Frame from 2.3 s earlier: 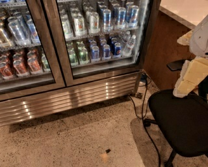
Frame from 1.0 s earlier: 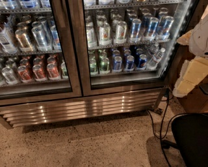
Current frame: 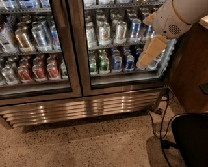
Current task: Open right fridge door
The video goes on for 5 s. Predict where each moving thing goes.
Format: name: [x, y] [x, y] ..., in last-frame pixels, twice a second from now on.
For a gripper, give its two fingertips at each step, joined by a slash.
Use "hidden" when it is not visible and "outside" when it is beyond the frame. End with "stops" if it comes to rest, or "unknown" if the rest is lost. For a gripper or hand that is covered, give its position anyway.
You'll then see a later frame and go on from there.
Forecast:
robot gripper with yellow fingers: [140, 67]/[144, 22] [138, 64]/[144, 19] [132, 54]/[140, 11] [124, 43]/[133, 3] [115, 38]/[124, 2] [106, 35]/[114, 0] [96, 35]/[99, 2] [89, 36]/[89, 3] [87, 35]/[87, 2] [85, 34]/[85, 2] [85, 34]/[84, 1]

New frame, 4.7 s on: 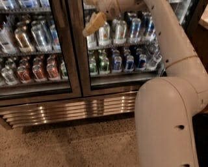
robot gripper with yellow fingers: [85, 34]/[84, 1] [84, 34]/[84, 1] [84, 33]/[84, 0] [84, 31]/[86, 0] [84, 32]/[84, 0] [82, 35]/[83, 3] [81, 38]/[81, 6] [80, 38]/[80, 7] [79, 36]/[79, 6] [77, 35]/[78, 4] [76, 34]/[77, 3]

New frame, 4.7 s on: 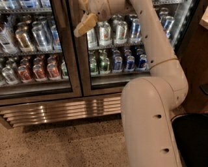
robot gripper with yellow fingers: [76, 34]/[77, 4] [75, 34]/[77, 3] [74, 34]/[76, 3] [72, 31]/[76, 3] [67, 26]/[74, 4] [67, 19]/[73, 4] [68, 16]/[73, 4] [68, 15]/[73, 4] [68, 15]/[73, 4] [68, 19]/[74, 4] [72, 30]/[76, 3]

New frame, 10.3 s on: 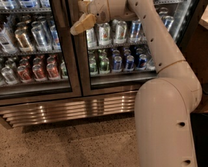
robot gripper with yellow fingers: [72, 32]/[78, 5] [70, 33]/[77, 7] [68, 31]/[76, 7] [65, 24]/[75, 7] [65, 21]/[75, 8] [65, 20]/[75, 8] [66, 19]/[74, 8] [65, 19]/[74, 8] [67, 25]/[75, 7] [68, 31]/[76, 7] [67, 31]/[76, 7]

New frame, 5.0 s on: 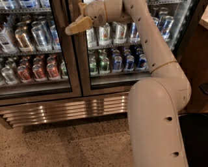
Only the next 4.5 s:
robot gripper with yellow fingers: [67, 31]/[76, 7] [65, 24]/[75, 7] [66, 19]/[74, 8] [66, 19]/[74, 8] [66, 19]/[74, 8] [65, 20]/[75, 8] [64, 25]/[75, 7] [67, 30]/[76, 7] [64, 26]/[75, 7] [65, 20]/[75, 8]

